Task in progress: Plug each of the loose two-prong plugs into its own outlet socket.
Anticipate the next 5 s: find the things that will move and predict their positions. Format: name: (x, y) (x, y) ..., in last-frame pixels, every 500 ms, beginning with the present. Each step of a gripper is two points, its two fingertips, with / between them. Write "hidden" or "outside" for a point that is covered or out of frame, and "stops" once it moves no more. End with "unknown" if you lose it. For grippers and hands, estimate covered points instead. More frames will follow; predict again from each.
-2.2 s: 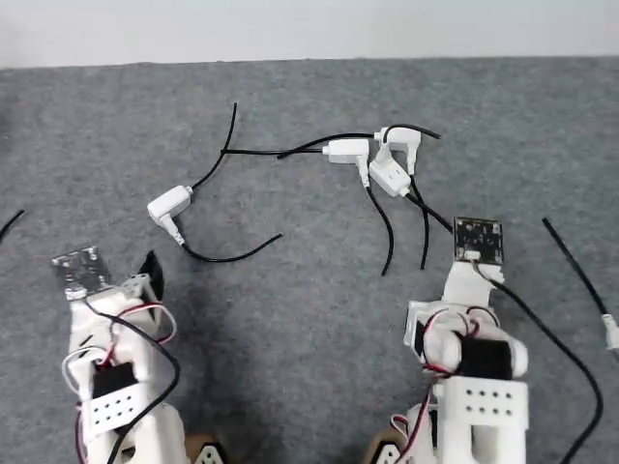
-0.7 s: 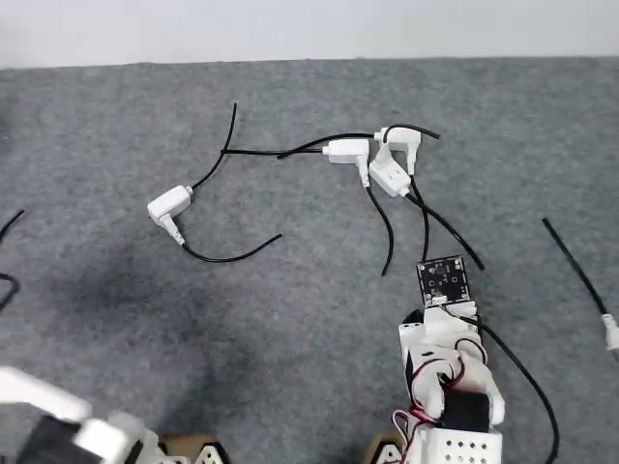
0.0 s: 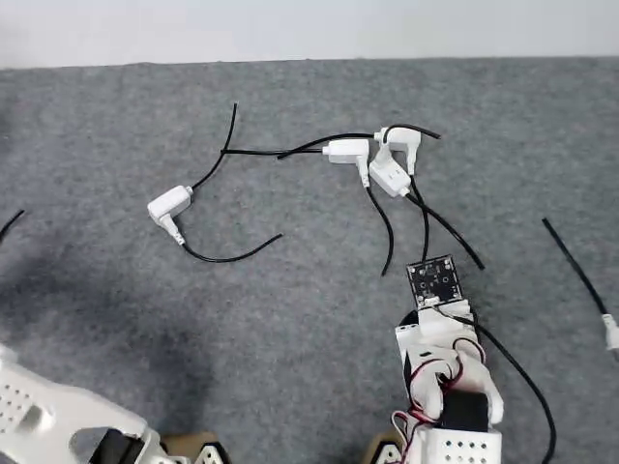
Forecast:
white outlet socket with black cord: (4, 232) (4, 232) (4, 230) (9, 246) (31, 155) (140, 167) (214, 230) (287, 292) (346, 342) stops
left gripper: outside outside outside outside outside (108, 186)/(130, 205) (183, 239)/(199, 261) (257, 291)/(268, 317) (317, 332)/(323, 361) stops
right gripper: (412, 312)/(418, 310) (412, 312)/(418, 310) (412, 312)/(418, 310) (412, 312)/(418, 310) (412, 312)/(418, 310) (416, 312)/(422, 310) (436, 311)/(442, 310) (456, 310)/(462, 309) (472, 309)/(478, 308) stops

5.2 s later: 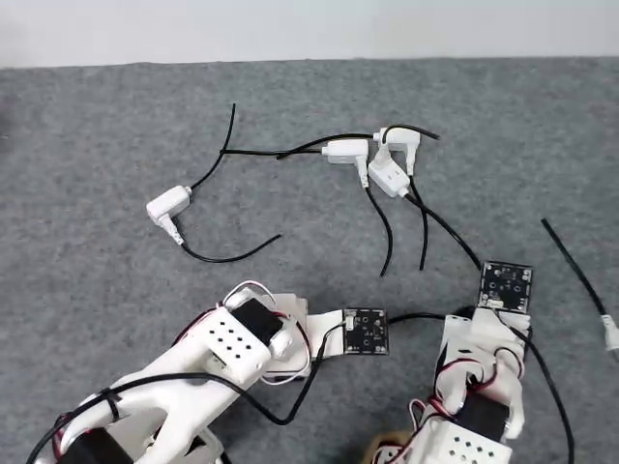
white outlet socket with black cord: (346, 336) (340, 336) (340, 333) (334, 328) (324, 317) (316, 308) (318, 306) (318, 307) (316, 311) (319, 315) (323, 319)
left gripper: (317, 327)/(323, 356) (312, 329)/(319, 358) (313, 325)/(320, 354) (308, 321)/(315, 350) (299, 306)/(307, 341) (292, 294)/(300, 333) (291, 295)/(300, 331) (290, 296)/(299, 331) (290, 299)/(298, 332) (291, 301)/(299, 336) (293, 302)/(299, 340)

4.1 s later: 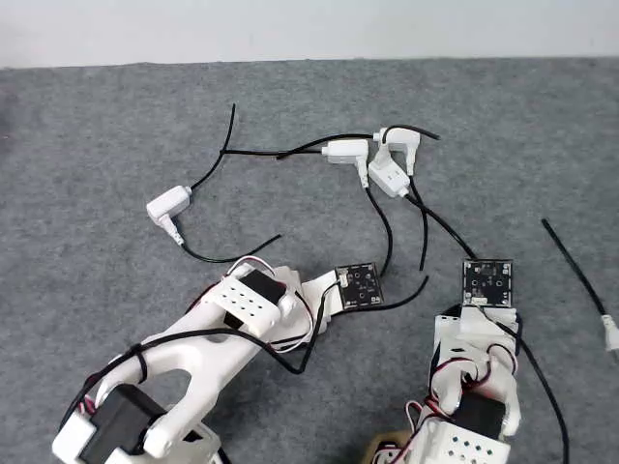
white outlet socket with black cord: (316, 311) (320, 316) (324, 320) stops
white two-prong plug with black cord: (596, 300) (596, 300) (596, 300) (596, 300) (596, 300) (596, 300) (596, 300) (596, 300) (596, 300) (594, 303) (591, 312)
left gripper: (290, 300)/(298, 333) (292, 301)/(299, 337) (293, 302)/(300, 341) (264, 299)/(271, 328) (214, 293)/(222, 304) (181, 295)/(190, 294) (175, 308)/(182, 308) stops
right gripper: (458, 306)/(464, 305) (458, 306)/(464, 305) (458, 306)/(464, 305) (454, 308)/(461, 307) (448, 311)/(454, 310) (485, 312)/(492, 311) (585, 311)/(594, 309) (598, 325)/(609, 320) (599, 340)/(615, 330) (598, 352)/(617, 339) (595, 356)/(616, 347)

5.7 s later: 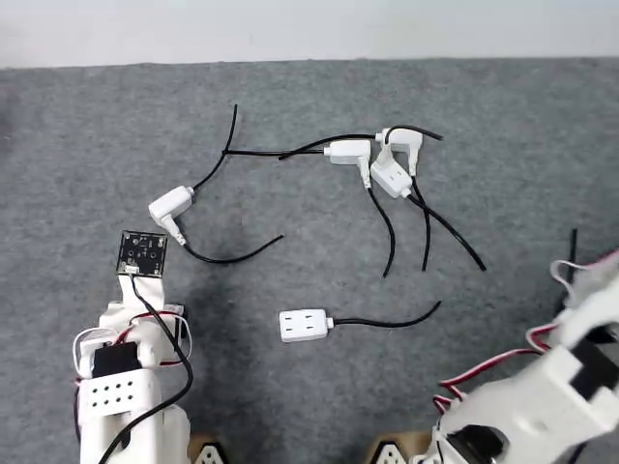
white two-prong plug with black cord: (559, 311) (493, 265) (489, 288) (486, 306) (486, 306) (486, 306) (486, 306) (486, 306) (487, 307) (487, 310) (488, 312)
right gripper: (532, 342)/(551, 350) (470, 286)/(461, 270) (471, 310)/(461, 291) (478, 311)/(467, 289) (507, 253)/(496, 226) (523, 310)/(512, 284) (532, 350)/(523, 324) (486, 338)/(476, 310) (480, 331)/(469, 306) (475, 334)/(464, 309) (469, 338)/(459, 313)

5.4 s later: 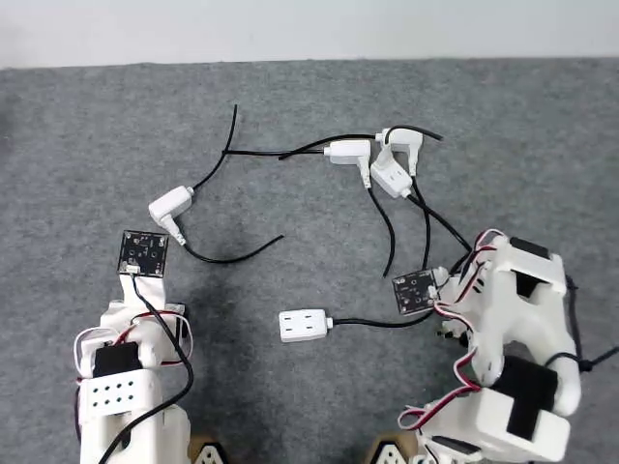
white two-prong plug with black cord: (488, 314) (489, 318) (478, 317) (423, 299) (419, 293) (415, 288) (413, 281) (412, 273) stops
right gripper: (464, 340)/(455, 315) (461, 338)/(457, 317) (442, 328)/(442, 310) (386, 309)/(386, 291) (384, 302)/(384, 284) (382, 296)/(382, 278) (381, 287)/(381, 270) (381, 275)/(382, 258) (385, 274)/(386, 257) (379, 276)/(381, 260) (379, 276)/(381, 260)

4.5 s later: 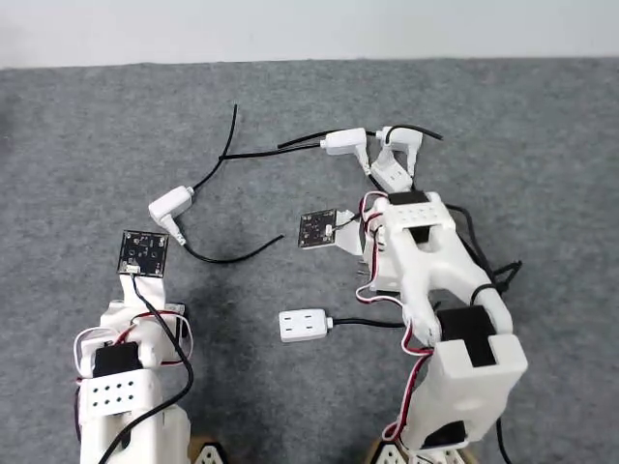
white two-prong plug with black cord: (412, 271) (412, 271) (412, 271) (411, 271) (412, 271) (410, 283) (402, 289) (396, 285) (392, 286) (390, 293) (388, 300)
left gripper: (180, 308)/(188, 307) (180, 308)/(188, 307) (180, 308)/(188, 307) (180, 308)/(188, 307) (179, 305)/(187, 303) (206, 282)/(228, 281) (255, 252)/(283, 248) (292, 256)/(320, 249) (308, 267)/(337, 262) (302, 263)/(330, 258) (301, 265)/(329, 260)
right gripper: (379, 276)/(381, 260) (379, 276)/(381, 260) (379, 276)/(381, 260) (379, 278)/(380, 262) (378, 276)/(380, 259) (374, 286)/(377, 269) (363, 287)/(368, 270) (356, 281)/(362, 264) (353, 282)/(359, 265) (350, 289)/(356, 271) (347, 296)/(353, 279)

